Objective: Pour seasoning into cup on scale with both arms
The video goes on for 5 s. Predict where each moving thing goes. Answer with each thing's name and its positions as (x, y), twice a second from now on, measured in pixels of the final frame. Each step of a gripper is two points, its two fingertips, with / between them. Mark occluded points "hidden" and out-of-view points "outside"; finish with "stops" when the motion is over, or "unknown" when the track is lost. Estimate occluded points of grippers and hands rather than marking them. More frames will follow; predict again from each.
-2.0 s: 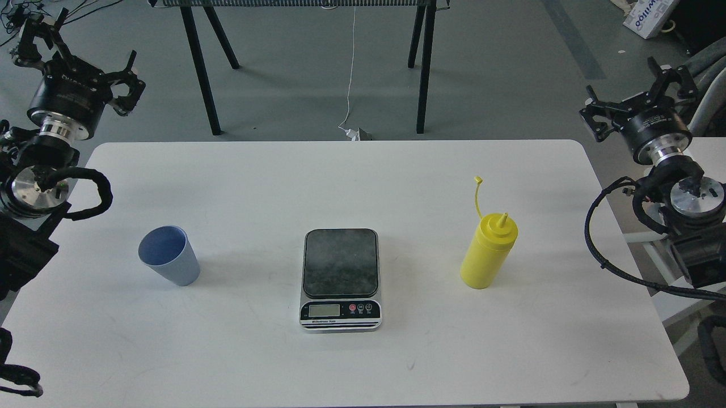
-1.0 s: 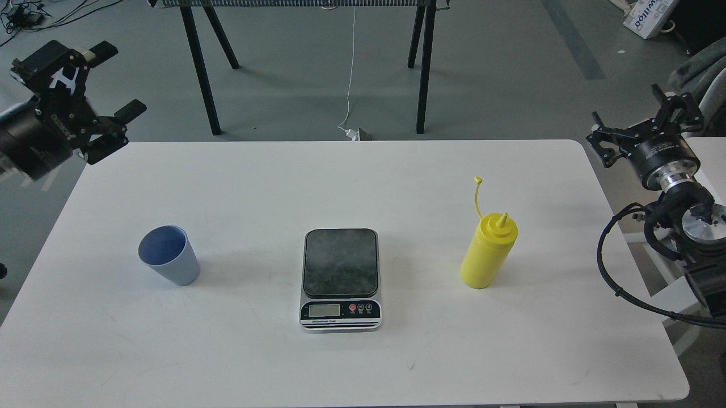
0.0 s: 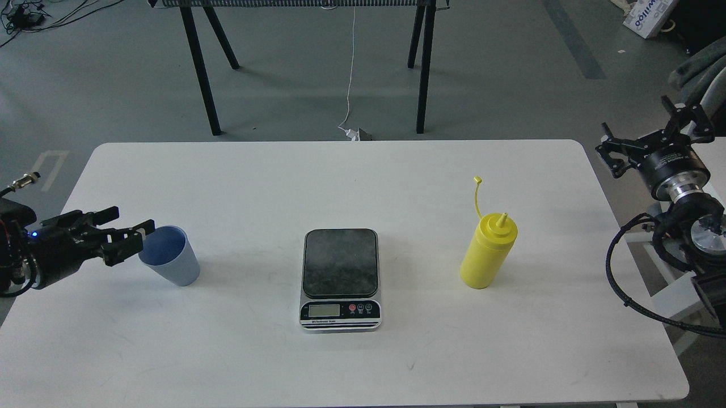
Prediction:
blue plastic cup: (170, 256) (170, 256) (194, 229) (238, 179) (282, 169) (312, 221) (352, 232) (361, 226) (355, 229) stops
robot's left gripper: (156, 229)/(128, 217) (160, 240)/(147, 235) (158, 248)/(156, 247) (167, 141)/(165, 139) (282, 156)/(281, 153) (322, 208)/(321, 205) (349, 217)/(346, 209) (341, 228)/(337, 219) (332, 233)/(322, 207) (361, 104)/(333, 102) outside
robot's right gripper: (666, 99)/(610, 122) (666, 103)/(610, 127) (670, 110)/(614, 133) (704, 105)/(644, 128) outside/(683, 131) outside/(684, 134) outside/(685, 135) outside/(683, 136) outside/(685, 137) outside/(675, 147) (623, 193)/(575, 225)

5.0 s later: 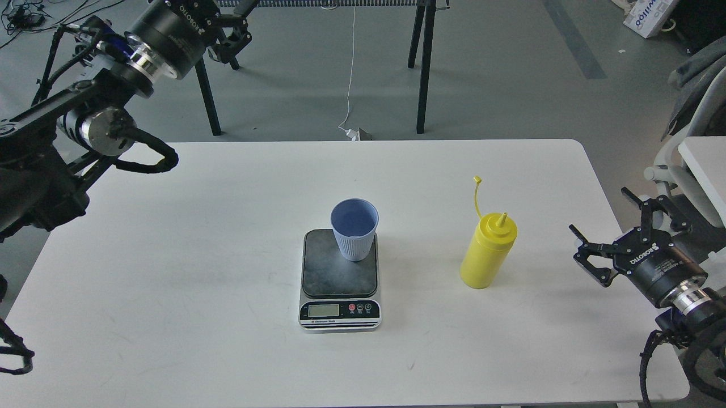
yellow squeeze bottle: (489, 250) (489, 249) (488, 246) (488, 246) (488, 245) (489, 244) (475, 197) (457, 133) (425, 129) (406, 139) (405, 123)
robot's right gripper: (622, 194)/(574, 227) (545, 254)/(499, 275) (541, 243)/(496, 259) (528, 241)/(483, 258) (516, 241)/(472, 256) (513, 225)/(473, 238) (491, 217)/(476, 222) (469, 103)/(453, 117) (421, 115)/(416, 130) (383, 137)/(386, 147) (383, 133)/(391, 139)

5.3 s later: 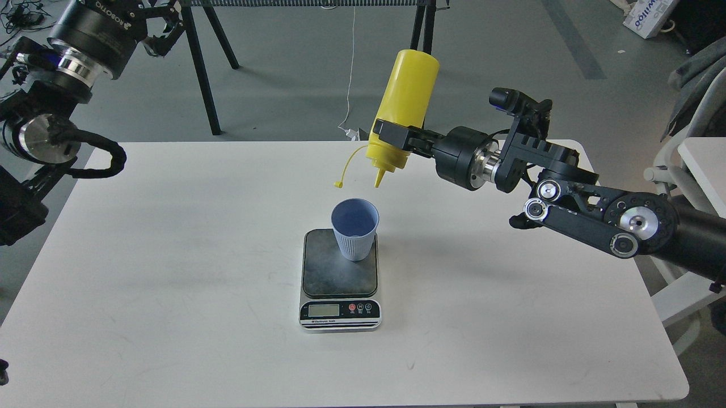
yellow squeeze bottle: (404, 112) (385, 112) (383, 108) (395, 99) (425, 84) (466, 132) (497, 183) (493, 219) (488, 246) (490, 256) (490, 257)
robot's right gripper: (379, 125)/(389, 128) (365, 118)/(376, 114) (347, 142)/(357, 136) (334, 150)/(345, 144) (401, 97)/(409, 99) (469, 119)/(465, 131) (500, 159)/(487, 171) (498, 199)/(482, 207) (499, 229)/(477, 238) (504, 246)/(462, 267) (536, 267)/(493, 292)

